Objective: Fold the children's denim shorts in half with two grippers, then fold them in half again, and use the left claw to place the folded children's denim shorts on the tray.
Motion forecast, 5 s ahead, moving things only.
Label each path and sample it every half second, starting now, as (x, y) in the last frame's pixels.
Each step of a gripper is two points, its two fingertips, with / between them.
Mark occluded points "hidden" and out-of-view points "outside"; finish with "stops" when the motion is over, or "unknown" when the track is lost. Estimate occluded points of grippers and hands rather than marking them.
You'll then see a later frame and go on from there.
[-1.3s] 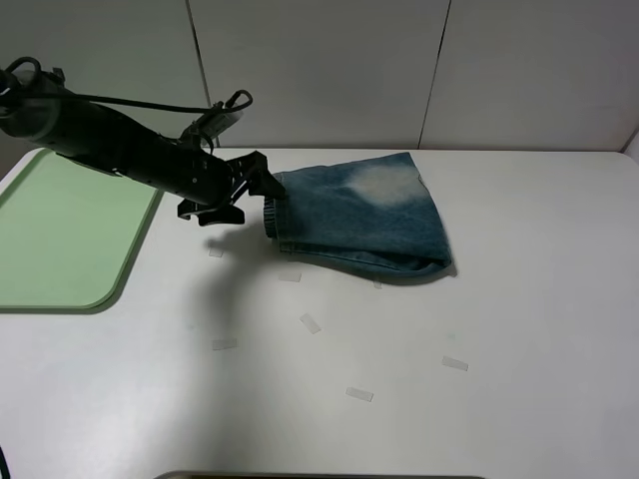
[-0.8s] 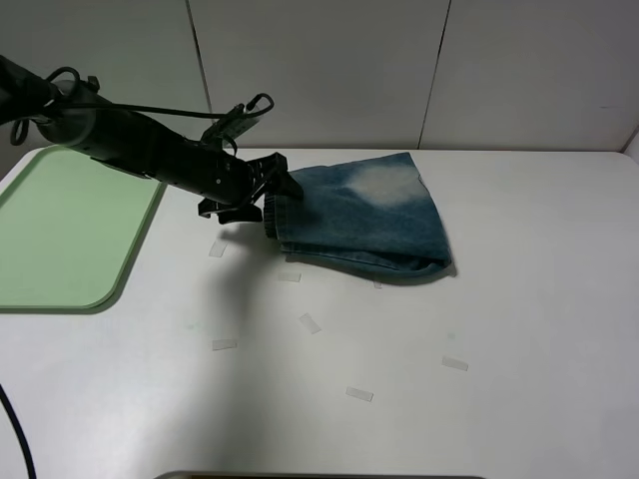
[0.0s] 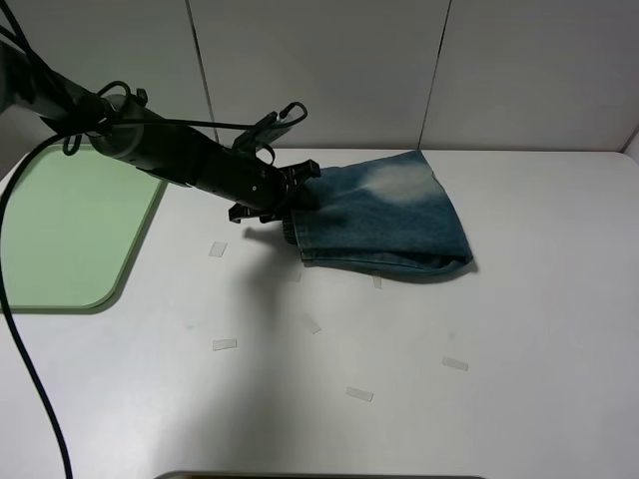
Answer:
folded blue denim shorts: (380, 215) (360, 216) (320, 219) (281, 221) (212, 216) (137, 210) (91, 209) (66, 211) (66, 213) stops
black left gripper: (318, 205)/(294, 218) (296, 204)/(287, 209) (260, 195)/(252, 200) (223, 187)/(217, 191) (165, 176)/(158, 180) (101, 164)/(94, 168) (49, 164)/(42, 168) (22, 167)/(15, 171) (23, 170)/(16, 174) outside outside

